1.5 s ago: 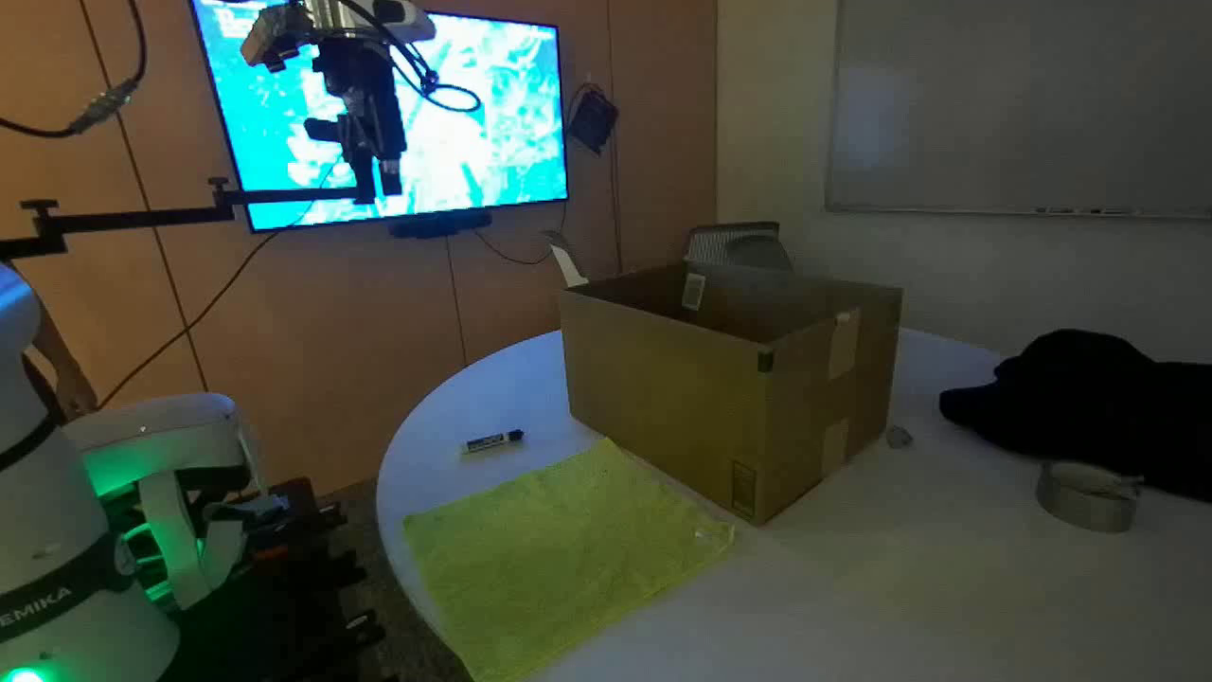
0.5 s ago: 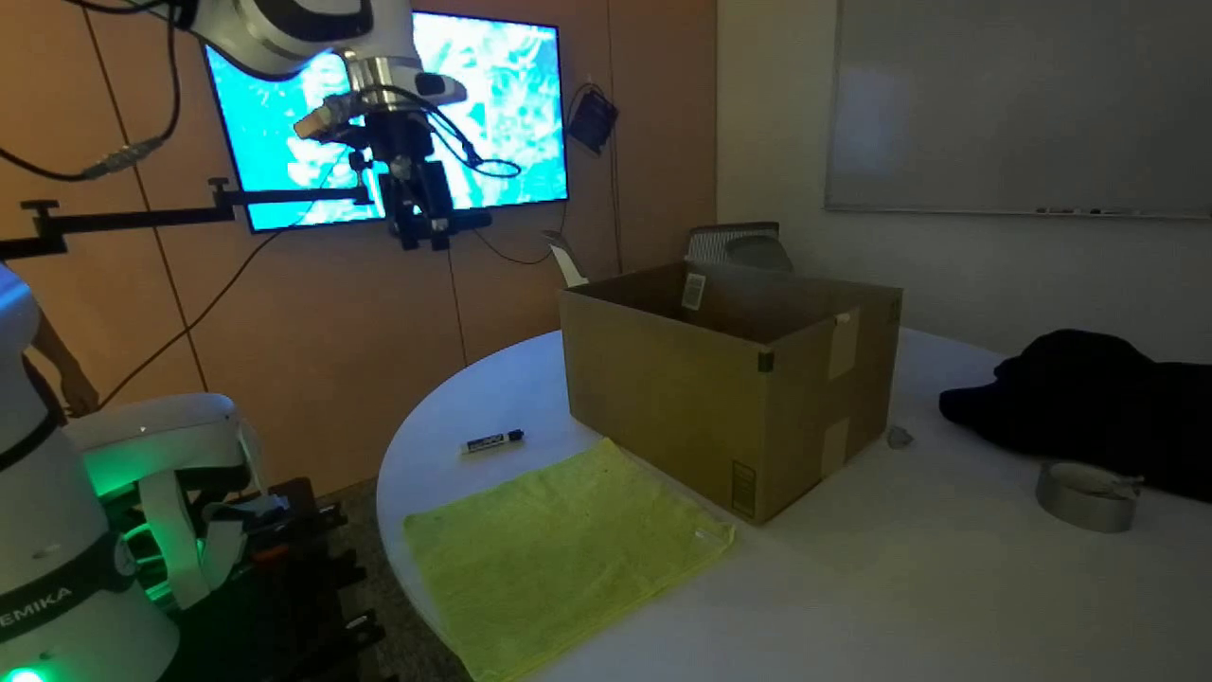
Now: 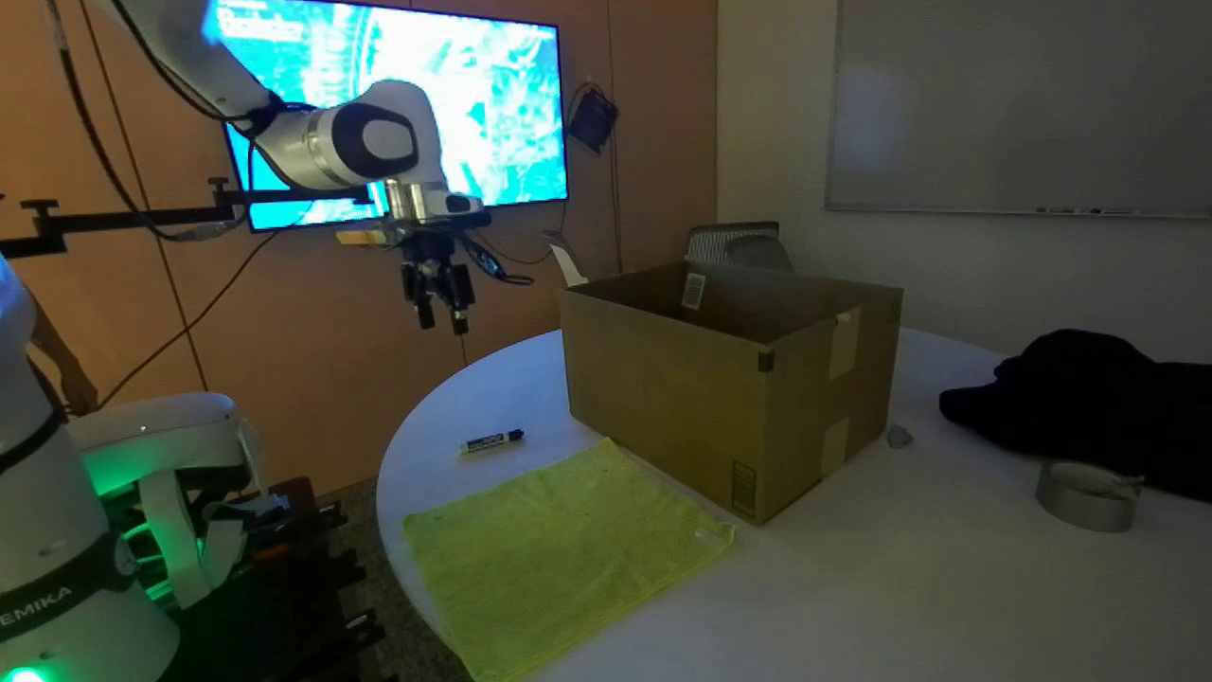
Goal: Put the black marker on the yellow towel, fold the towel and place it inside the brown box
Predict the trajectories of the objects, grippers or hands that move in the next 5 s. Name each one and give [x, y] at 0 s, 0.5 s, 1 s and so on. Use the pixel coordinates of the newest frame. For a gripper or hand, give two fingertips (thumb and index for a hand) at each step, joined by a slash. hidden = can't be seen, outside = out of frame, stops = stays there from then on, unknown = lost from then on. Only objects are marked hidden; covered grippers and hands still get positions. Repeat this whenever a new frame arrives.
black marker: [492, 441] [492, 441] [492, 441] [492, 441] [492, 441] [492, 441] [492, 441] [489, 438] [487, 433] [501, 429] [522, 445]
gripper: [463, 334]/[431, 329] [469, 383]/[440, 375] [485, 419]/[458, 408] [489, 436]/[463, 422] [488, 445]/[463, 430] [486, 456]/[462, 438] [489, 454]/[465, 436] [488, 448]/[474, 438] [483, 446]/[476, 441] [497, 433]/[490, 429] [531, 452]/[526, 448]

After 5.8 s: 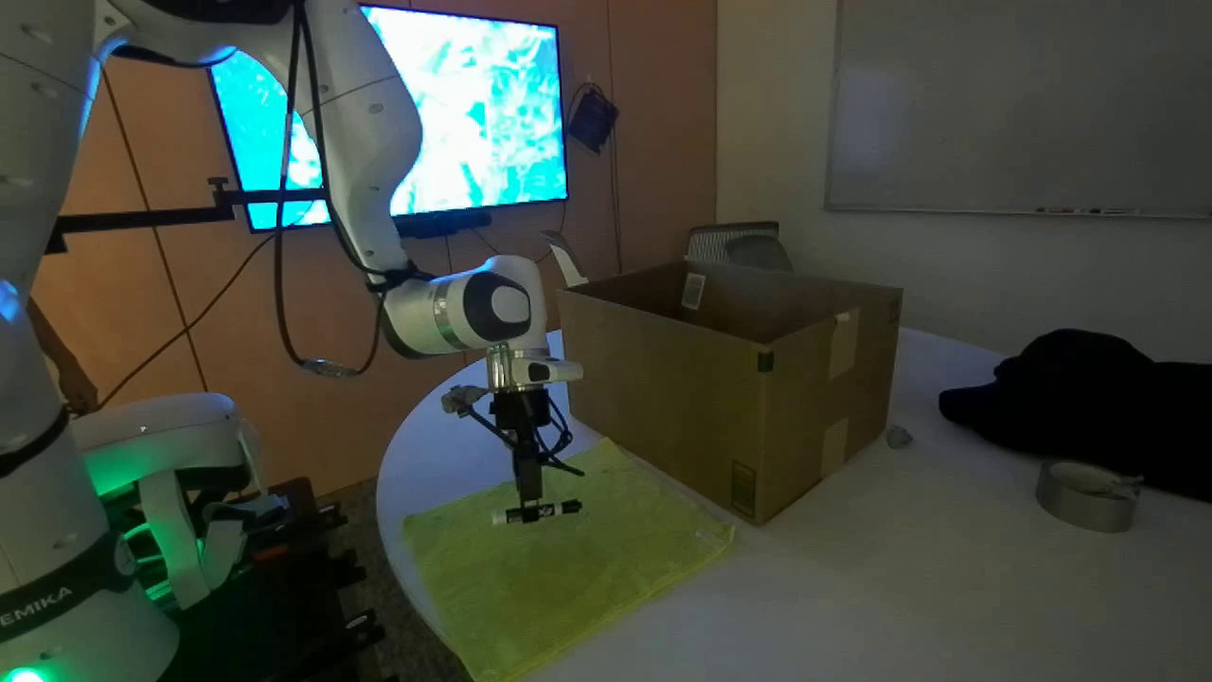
yellow towel: [557, 553] [557, 552] [559, 549] [559, 549] [559, 549] [559, 549] [559, 549] [549, 542] [539, 533] stops
gripper: [533, 523]/[531, 519] [531, 541]/[529, 537] [541, 514]/[535, 504] [528, 459]/[516, 448] [504, 474]/[488, 456] [503, 489]/[485, 467] [502, 491]/[484, 466] [499, 491]/[486, 473] [487, 479]/[484, 476] [480, 471]/[477, 468] [475, 458]/[473, 455]

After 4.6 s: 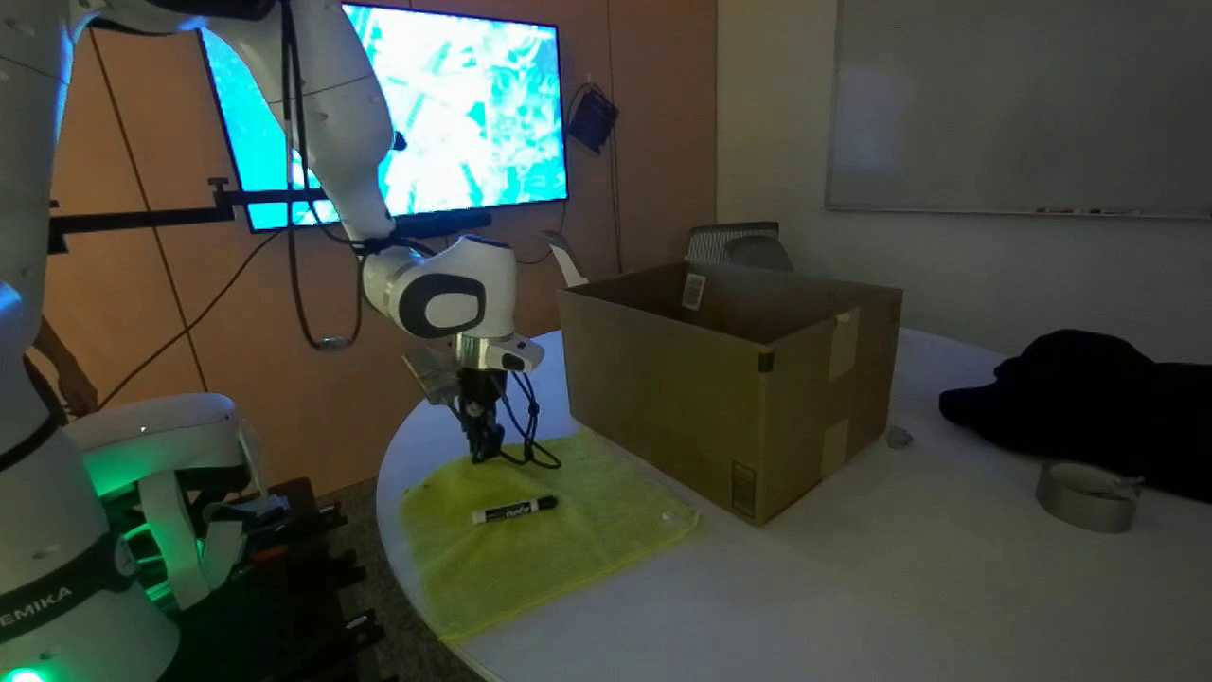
gripper: [480, 465]/[477, 462] [473, 465]/[471, 461] [460, 512]/[462, 508] [452, 533]/[464, 516] [465, 521]/[485, 485] [499, 537]/[506, 494] [543, 581]/[532, 532] [574, 607]/[551, 559] [583, 620]/[556, 572] [577, 608]/[559, 580] [568, 585]/[552, 565]

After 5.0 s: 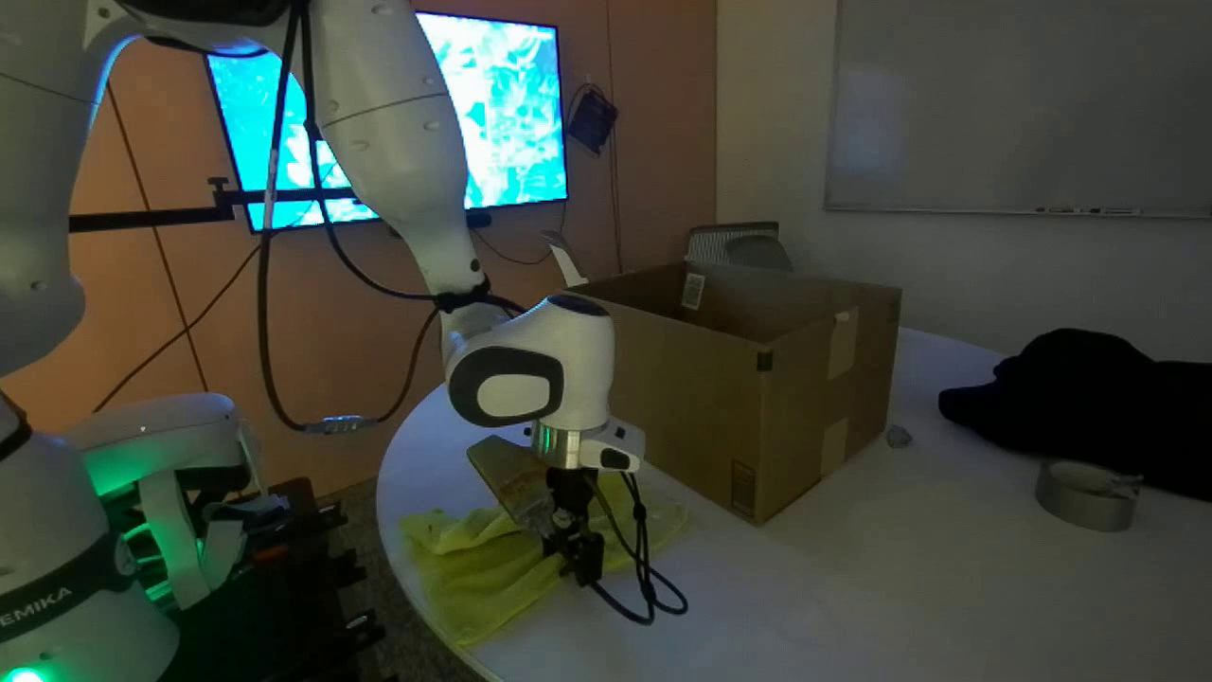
yellow towel: [528, 548] [522, 543] [519, 530] [507, 515] [495, 500] stops
gripper: [568, 585]/[552, 565] [551, 559]/[549, 557] [562, 518]/[562, 518] [541, 466]/[541, 466] [482, 465]/[482, 465] [471, 464]/[459, 461] [485, 445]/[452, 436] [490, 444]/[456, 433] [498, 473]/[466, 460] [503, 512]/[471, 493] [499, 534]/[467, 509]

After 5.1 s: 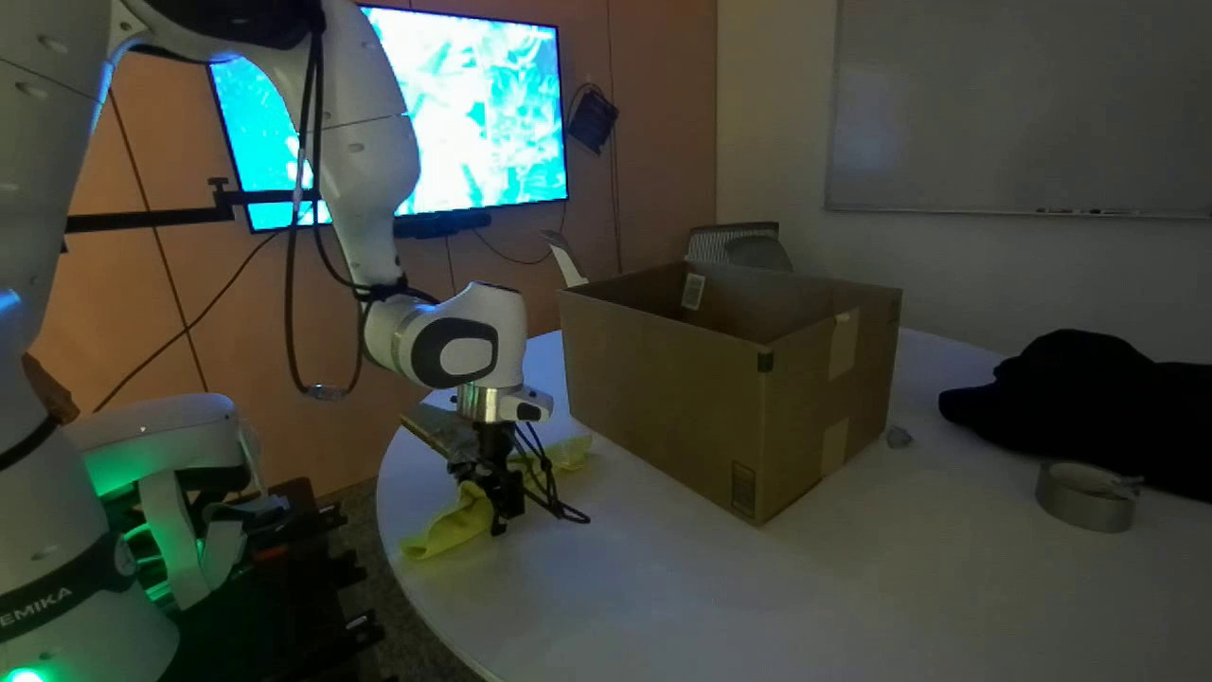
yellow towel: [492, 500] [494, 498] [519, 447] [546, 393] [576, 327] [615, 234] [660, 252] [670, 297] hidden hidden hidden
human hand on the right: outside outside outside outside [130, 396]/[124, 408] [155, 391]/[150, 402] [155, 390]/[150, 402] [154, 392]/[148, 403] [146, 395]/[140, 405] [138, 398]/[133, 407] outside
human hand on the left: outside outside outside outside outside [99, 4]/[114, 11] [153, 45]/[172, 56] outside outside outside outside
gripper: [499, 536]/[467, 510] [495, 534]/[476, 519] [493, 513]/[490, 510] [524, 453]/[524, 453] [567, 319]/[567, 319] [602, 231]/[602, 231] [649, 250]/[649, 250] [675, 284]/[668, 282] [677, 267]/[656, 265] [647, 222]/[616, 224] [598, 210]/[566, 210]

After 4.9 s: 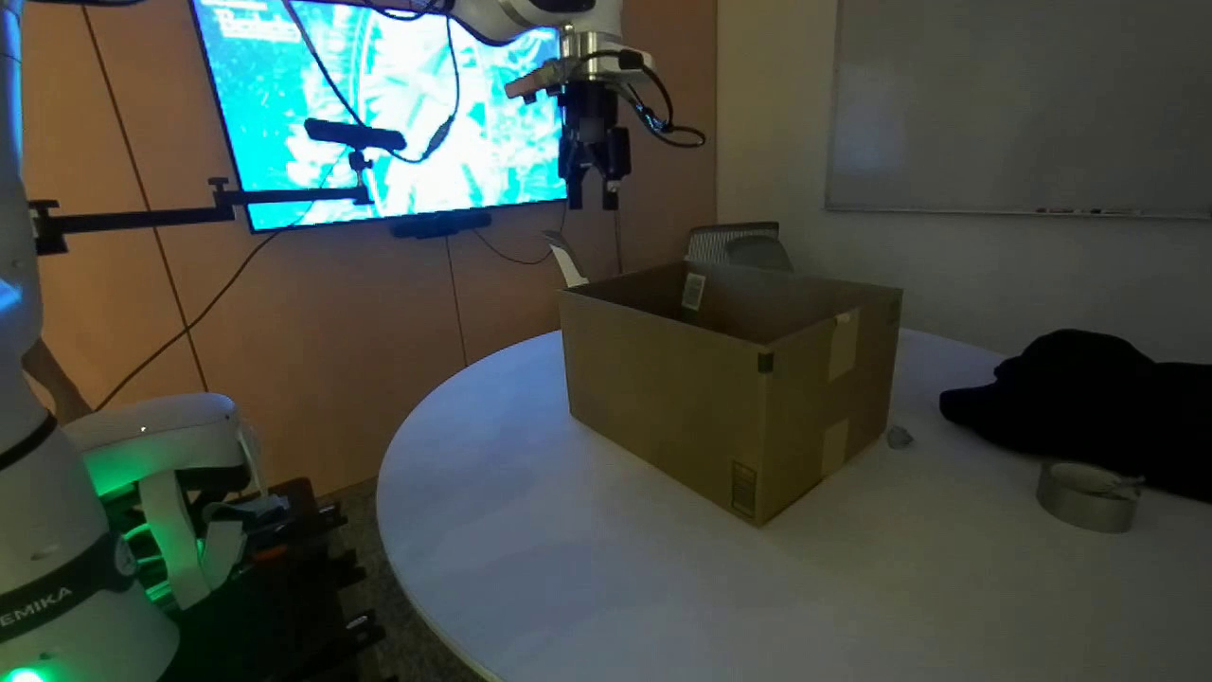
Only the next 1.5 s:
gripper: [612, 210]/[579, 211] [566, 225]/[536, 222] [561, 271]/[532, 263] [533, 337]/[508, 322]

